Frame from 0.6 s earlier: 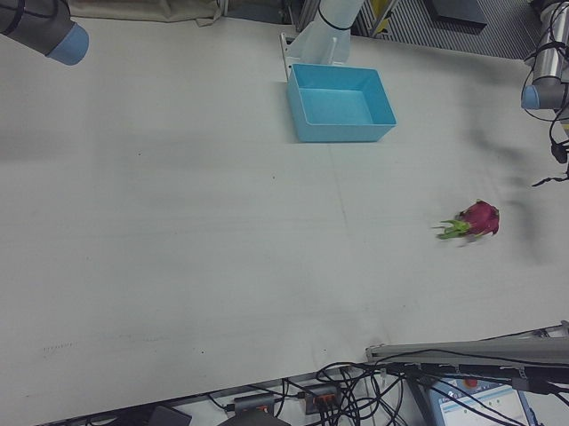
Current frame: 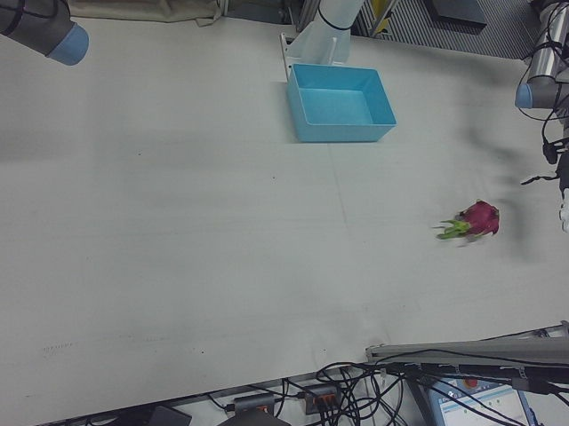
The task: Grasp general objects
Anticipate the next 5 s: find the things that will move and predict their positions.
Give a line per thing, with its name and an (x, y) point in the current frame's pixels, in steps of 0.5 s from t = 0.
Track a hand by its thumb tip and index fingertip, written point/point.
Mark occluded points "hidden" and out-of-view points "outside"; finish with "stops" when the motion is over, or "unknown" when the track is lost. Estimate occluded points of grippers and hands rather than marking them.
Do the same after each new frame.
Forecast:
five-fingered robot hand: (521, 184)/(565, 230) (505, 187)/(543, 234) (488, 191)/(521, 238) (475, 195)/(503, 241) (475, 197)/(500, 242) (474, 199)/(497, 243) (471, 201)/(493, 244) (467, 203)/(488, 245) (464, 202)/(482, 242) (460, 200)/(475, 234) (456, 198)/(468, 226)

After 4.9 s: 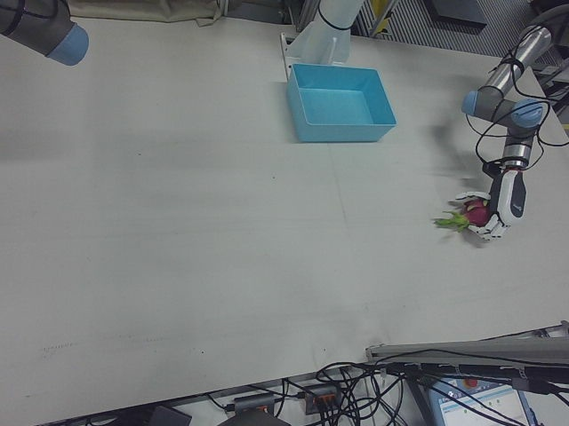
pink dragon fruit: (470, 215) (468, 208) (466, 201) (463, 194) (462, 178) (461, 162) (431, 140) (404, 117) (393, 97) (382, 78) (376, 63)
five-fingered robot hand: (456, 199)/(469, 227) (456, 194)/(467, 219) (456, 189)/(466, 210) (456, 185)/(464, 202) (457, 168)/(462, 185) (458, 151)/(460, 168) (434, 128)/(432, 144) (411, 106)/(405, 121) (400, 88)/(392, 101) (389, 69)/(380, 81) (382, 55)/(375, 66)

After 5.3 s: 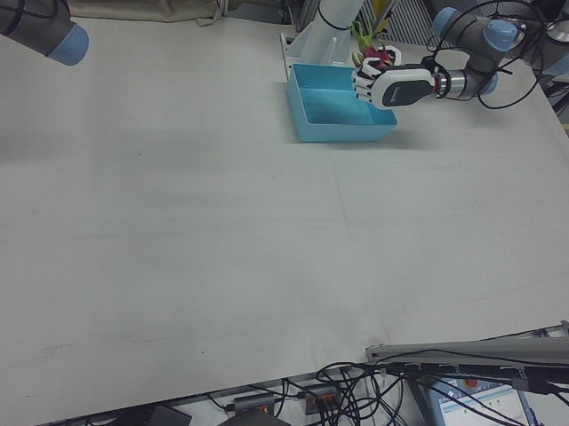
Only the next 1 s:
pink dragon fruit: (374, 57) (358, 79) (342, 102)
five-fingered robot hand: (380, 50)/(377, 59) (386, 53)/(366, 71) (392, 55)/(355, 83)

